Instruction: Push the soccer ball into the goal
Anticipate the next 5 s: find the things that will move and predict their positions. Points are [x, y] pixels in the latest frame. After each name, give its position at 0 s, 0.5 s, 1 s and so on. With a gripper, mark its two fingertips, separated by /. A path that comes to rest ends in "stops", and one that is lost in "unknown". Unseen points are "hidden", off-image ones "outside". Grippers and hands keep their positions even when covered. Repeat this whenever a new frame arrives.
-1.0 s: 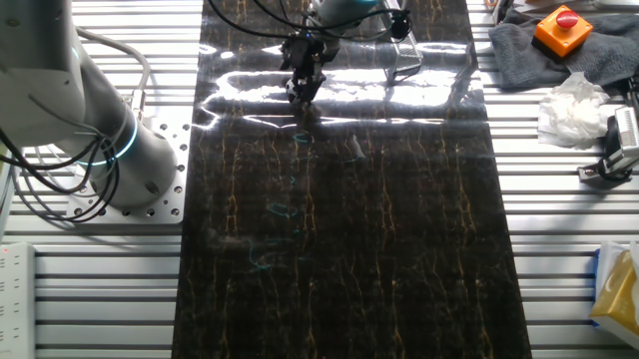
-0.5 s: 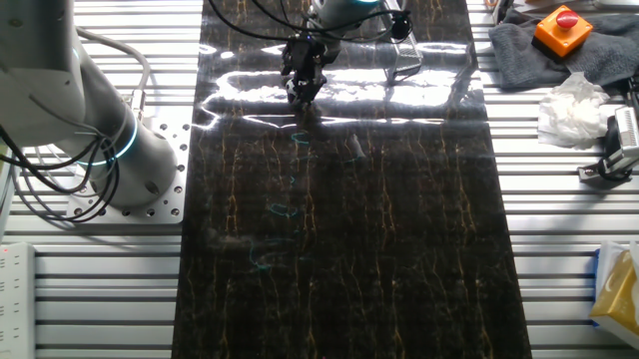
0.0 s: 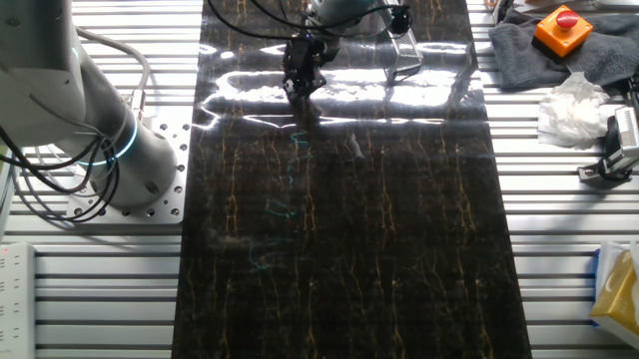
small black and white soccer ball: [294, 88] [298, 88] [316, 79] [339, 68] [354, 61] [363, 55] [369, 51] [373, 49] [376, 48] stops
gripper: [287, 83]/[296, 104] [292, 89]/[298, 100] [311, 86]/[317, 99] [332, 75]/[337, 87] [348, 64]/[353, 76] [359, 58]/[363, 70] [363, 55]/[368, 67] [366, 53]/[371, 64] [368, 52]/[373, 64] [371, 50]/[376, 62] [372, 49]/[378, 60]

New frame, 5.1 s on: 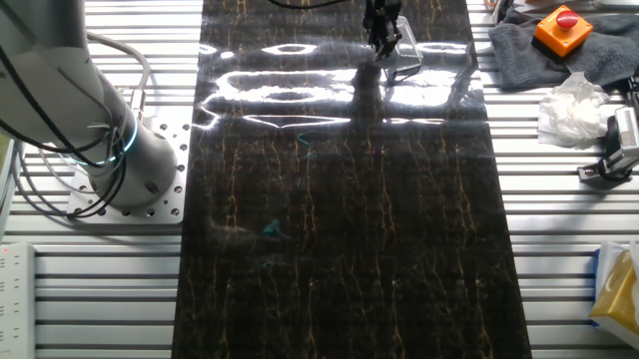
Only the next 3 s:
gripper: [373, 50]/[379, 61] [378, 52]/[384, 63] [381, 51]/[387, 62] [382, 52]/[387, 63] [382, 52]/[387, 63] [381, 49]/[389, 65] [379, 47]/[390, 67]

